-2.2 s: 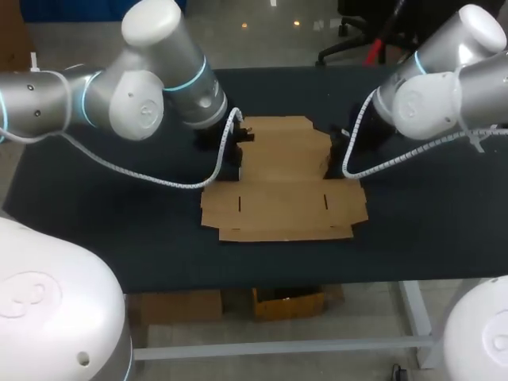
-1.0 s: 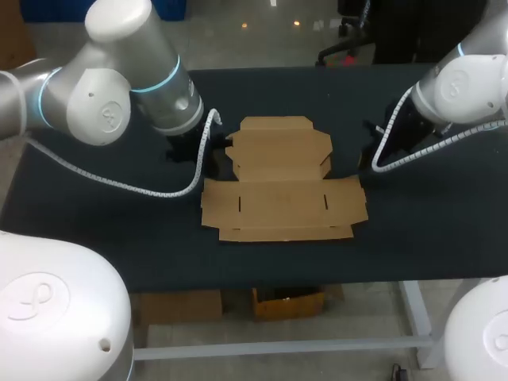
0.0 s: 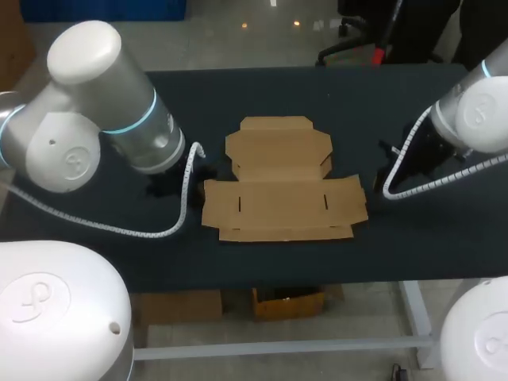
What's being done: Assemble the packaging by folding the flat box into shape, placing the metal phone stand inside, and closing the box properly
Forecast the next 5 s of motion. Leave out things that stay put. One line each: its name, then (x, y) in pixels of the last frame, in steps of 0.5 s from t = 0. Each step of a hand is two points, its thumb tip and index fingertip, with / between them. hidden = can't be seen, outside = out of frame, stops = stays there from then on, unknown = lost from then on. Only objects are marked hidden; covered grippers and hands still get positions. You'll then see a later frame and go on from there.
robot's left gripper: (197, 202) (197, 202) (197, 212) (195, 225) (199, 233) (201, 234) (201, 236) (202, 236) stops
robot's right gripper: (381, 187) (381, 188) (382, 199) (391, 214) (389, 225) (387, 227) (382, 232) (374, 235) (369, 238) (366, 237) (363, 235)

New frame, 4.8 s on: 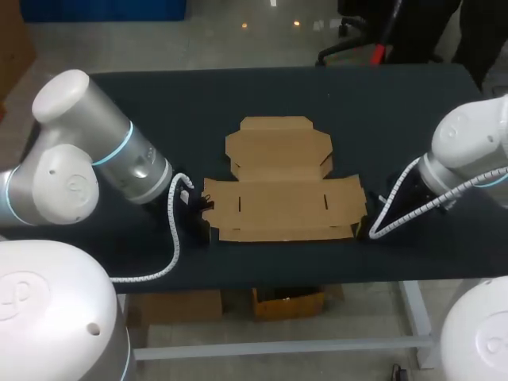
flat brown cardboard box: (283, 183) (283, 183) (283, 183) (283, 183) (283, 183) (282, 183) (257, 145) (238, 117) stops
human hand: outside outside outside outside outside (306, 107)/(299, 125) (256, 81)/(246, 97) (262, 40)/(253, 52) (302, 17)/(295, 25) outside outside
robot's left gripper: (205, 236) (207, 236) (208, 237) (210, 236) (212, 235) (213, 234) (214, 233) (216, 229) (211, 230) stops
robot's right gripper: (364, 236) (363, 235) (361, 234) (360, 234) (358, 232) (358, 230) (357, 229) (358, 226) (364, 225) (377, 218) (382, 219)

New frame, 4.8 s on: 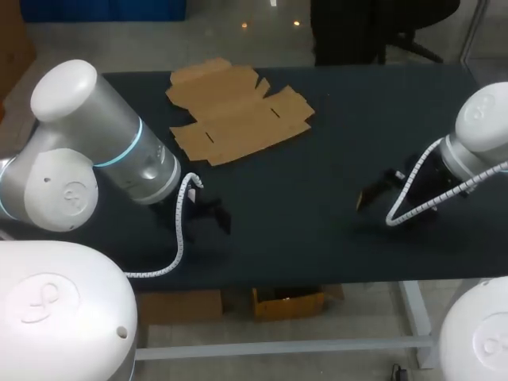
robot's left gripper: (208, 230) (207, 229) (202, 223) (195, 213) (194, 212) (196, 209) (191, 202) (184, 189) (183, 177) (182, 168) (183, 166)
robot's right gripper: (380, 219) (385, 216) (394, 206) (401, 193) (402, 191) (402, 189) (403, 178) (407, 164) (411, 149) (408, 142) (408, 141)

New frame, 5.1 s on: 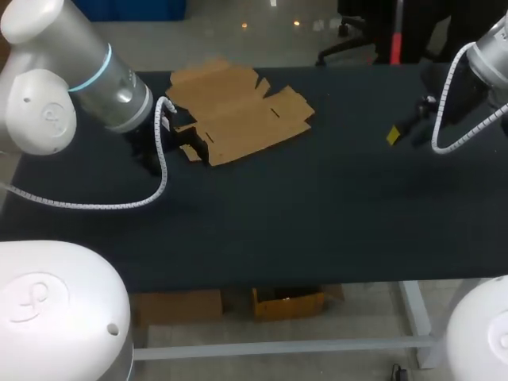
flat brown cardboard box: (236, 115) (236, 115) (236, 115) (236, 115) (236, 115) (236, 115) (236, 115) (236, 115) (236, 115) (239, 118) (244, 124)
robot's left gripper: (184, 165) (183, 164) (181, 158) (177, 154) (176, 152) (175, 150) (176, 149) (179, 147) (185, 147) (188, 147) (193, 155)
robot's right gripper: (407, 140) (404, 130) (406, 122) (409, 122) (408, 122) (408, 122) (405, 122) stops

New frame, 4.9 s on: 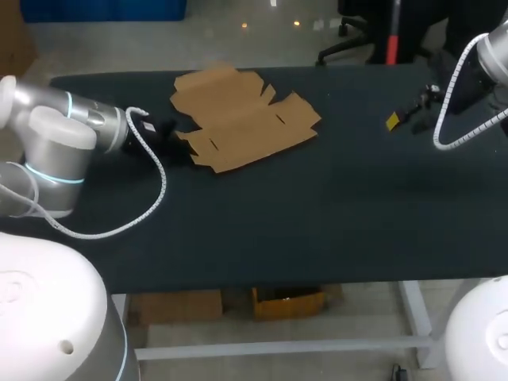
flat brown cardboard box: (241, 121) (256, 135) (265, 148) (272, 157) (278, 166) (280, 169) (281, 173) (283, 177) stops
robot's left gripper: (192, 153) (198, 161) (201, 170) (207, 181) (210, 186) (211, 192) (211, 195) (211, 199) (210, 199) (197, 186) (193, 182)
robot's right gripper: (406, 126) (406, 126) (407, 128) (409, 129) (409, 130) (411, 136) (417, 145) (421, 152) stops

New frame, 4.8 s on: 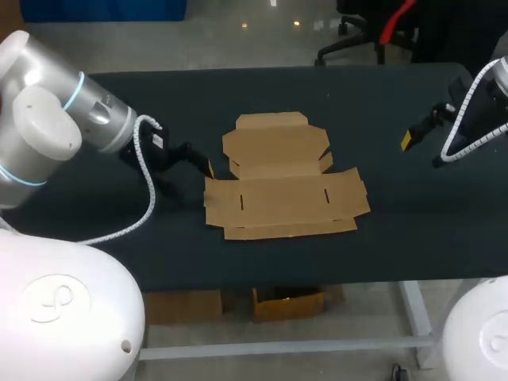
flat brown cardboard box: (283, 180) (283, 180) (283, 180) (283, 180) (285, 184) (287, 188) (288, 191) stops
robot's left gripper: (193, 182) (194, 184) (194, 190) (201, 187) (205, 193) (209, 197) (209, 198) (208, 199) (204, 192) (200, 192) (194, 194)
robot's right gripper: (425, 154) (421, 155) (421, 154) (421, 154) (418, 154) (419, 156) (419, 156) (417, 156) (417, 156) (423, 162) (426, 169)

